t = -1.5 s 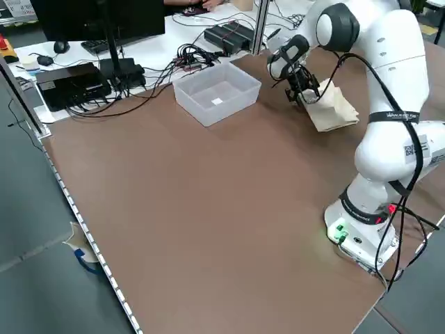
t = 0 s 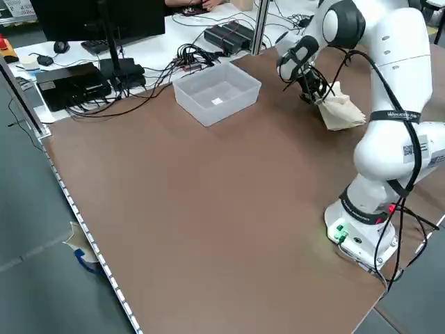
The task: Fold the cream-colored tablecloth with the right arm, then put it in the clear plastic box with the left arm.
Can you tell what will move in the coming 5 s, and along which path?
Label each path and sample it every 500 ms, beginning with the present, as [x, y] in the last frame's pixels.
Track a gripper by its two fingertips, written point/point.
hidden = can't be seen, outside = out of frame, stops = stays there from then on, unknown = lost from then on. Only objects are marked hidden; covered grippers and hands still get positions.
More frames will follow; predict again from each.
cream-colored tablecloth: [339, 109] [330, 100] [317, 91] [292, 84] [267, 76] [244, 69] [231, 66] [229, 70] [227, 73] [224, 76] [221, 80]
black robot gripper: [318, 104]/[325, 99] [313, 87]/[319, 82] [305, 71]/[311, 67] [285, 63]/[290, 59] [265, 55]/[269, 52] [245, 49]/[249, 46] [232, 50]/[237, 48] [232, 53]/[238, 50] [233, 56]/[239, 53] [231, 60]/[238, 56] [227, 64]/[234, 61]

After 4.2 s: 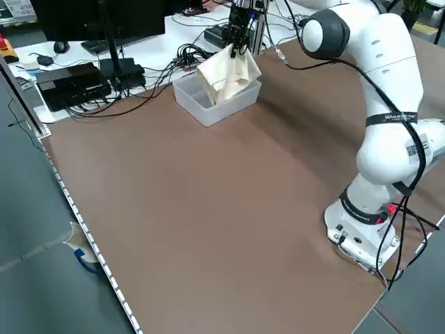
cream-colored tablecloth: [227, 74] [223, 78] [219, 81] [217, 85] [216, 88] [215, 90] [213, 91] stops
black robot gripper: [233, 57]/[240, 54] [229, 61]/[236, 58] [226, 66]/[232, 62] [225, 72]/[231, 68] [224, 77]/[231, 73] [222, 80]/[231, 77] [220, 55]/[239, 55] [218, 31]/[248, 33] outside outside outside

